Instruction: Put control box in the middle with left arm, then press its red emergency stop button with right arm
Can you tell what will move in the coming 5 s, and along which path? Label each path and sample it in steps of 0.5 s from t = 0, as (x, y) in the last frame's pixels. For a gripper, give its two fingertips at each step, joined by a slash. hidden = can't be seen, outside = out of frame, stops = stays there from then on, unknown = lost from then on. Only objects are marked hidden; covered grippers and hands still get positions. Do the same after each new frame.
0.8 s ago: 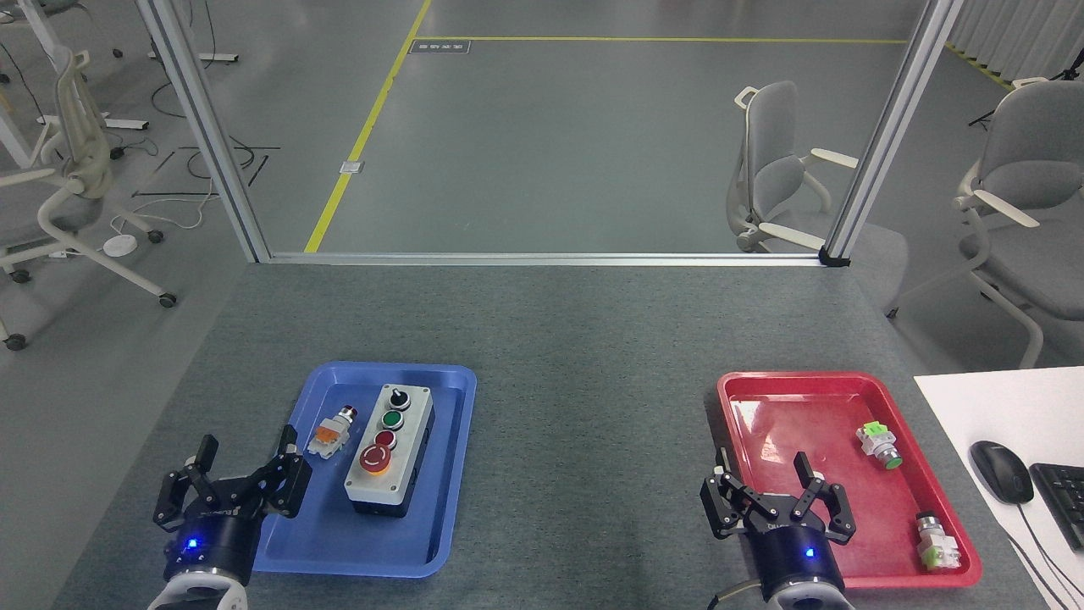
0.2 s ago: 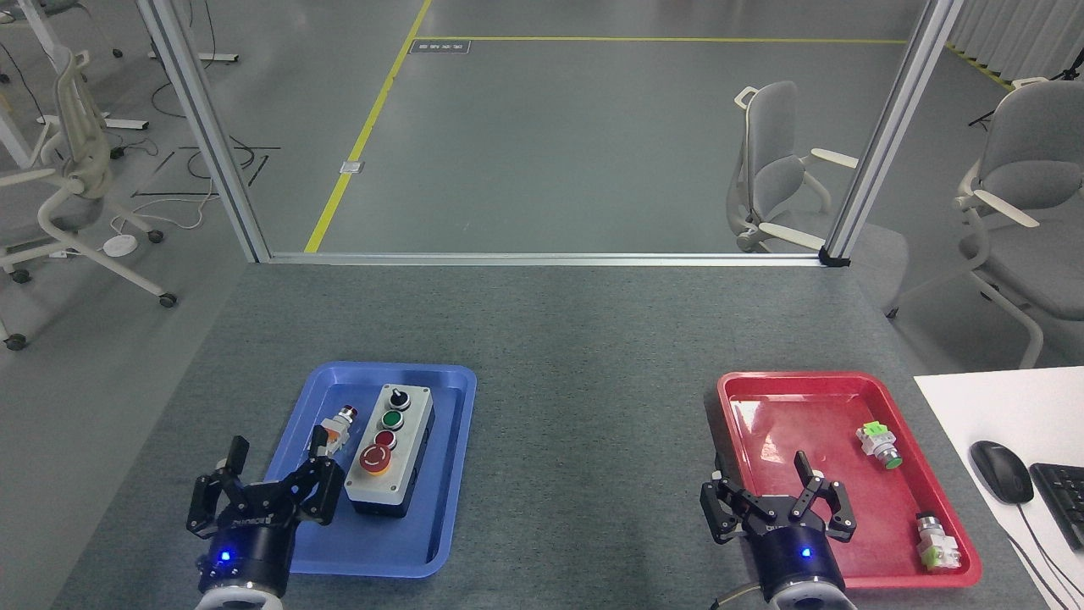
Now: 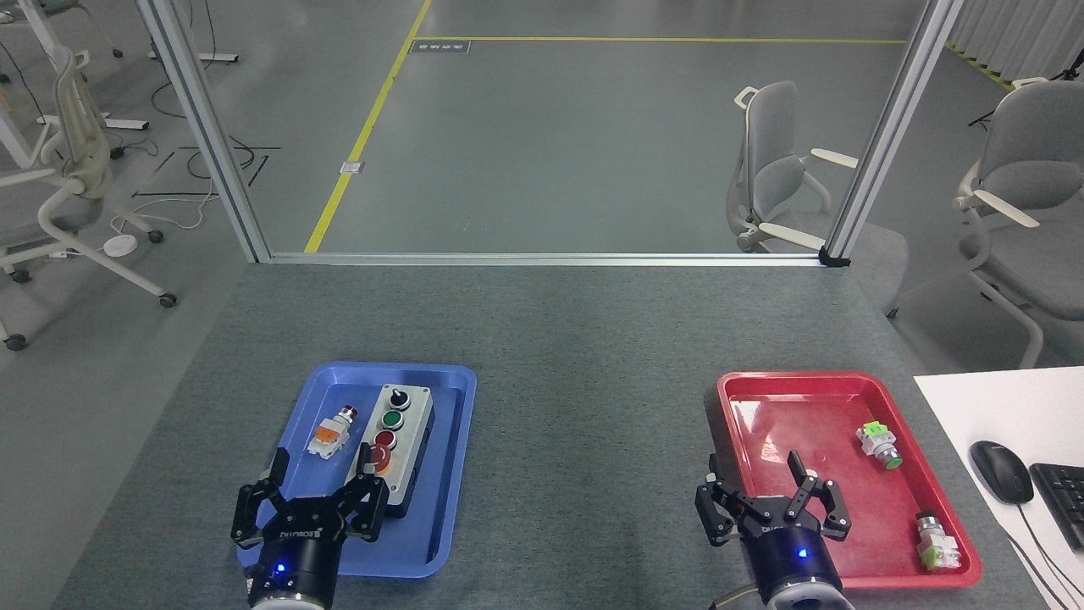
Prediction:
gray control box with buttons: (391, 447) (391, 447) (392, 446) (393, 442) (391, 437) (395, 433) (408, 427) (409, 374) (501, 394) (588, 442) (611, 467)
robot's left gripper: (280, 450)/(355, 443) (315, 480)/(388, 476) (342, 482)/(411, 480) (344, 474)/(411, 472) (332, 463)/(398, 461) (345, 461)/(409, 459) (398, 436)/(400, 436) (387, 377)/(387, 377) (498, 408)/(498, 408) (578, 450)/(578, 450) (582, 470)/(618, 489)

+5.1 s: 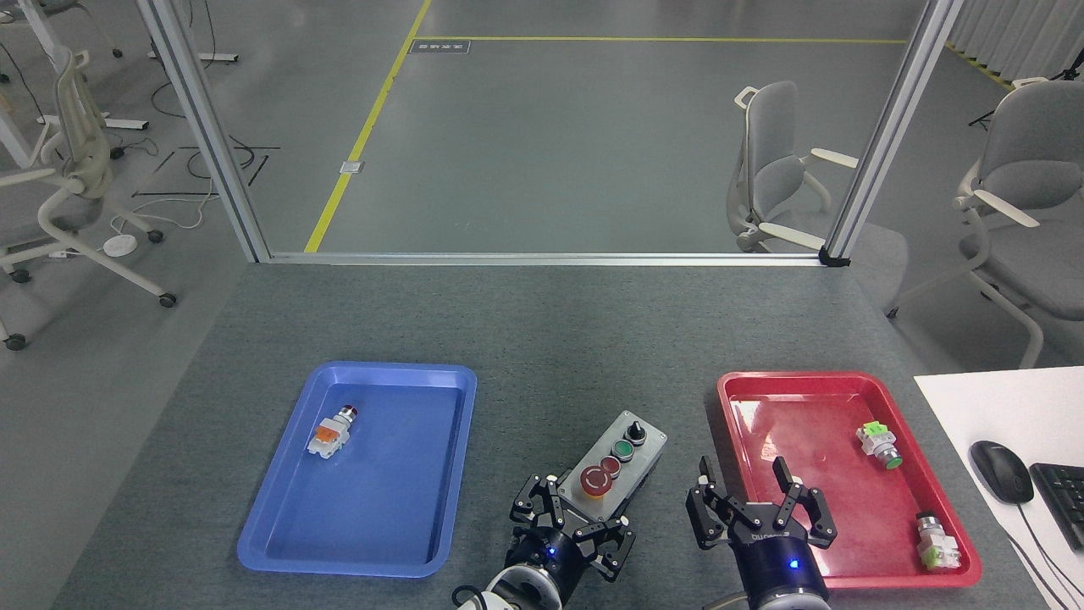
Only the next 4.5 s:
robot's left gripper: (573, 471)/(619, 496) (569, 475)/(628, 507) (474, 506)/(532, 536) (279, 423)/(346, 436) (192, 389)/(260, 374) (198, 394)/(266, 379) (200, 397)/(268, 382) (260, 425)/(324, 411) (269, 427)/(333, 413) (269, 427)/(333, 413)
robot's right gripper: (771, 457)/(705, 458) (762, 457)/(701, 460) (691, 451)/(683, 452) (602, 448)/(602, 448) (580, 470)/(580, 470) (583, 477)/(583, 477) (607, 436)/(589, 443) (740, 436)/(670, 444) (798, 431)/(724, 432) (821, 430)/(746, 427)

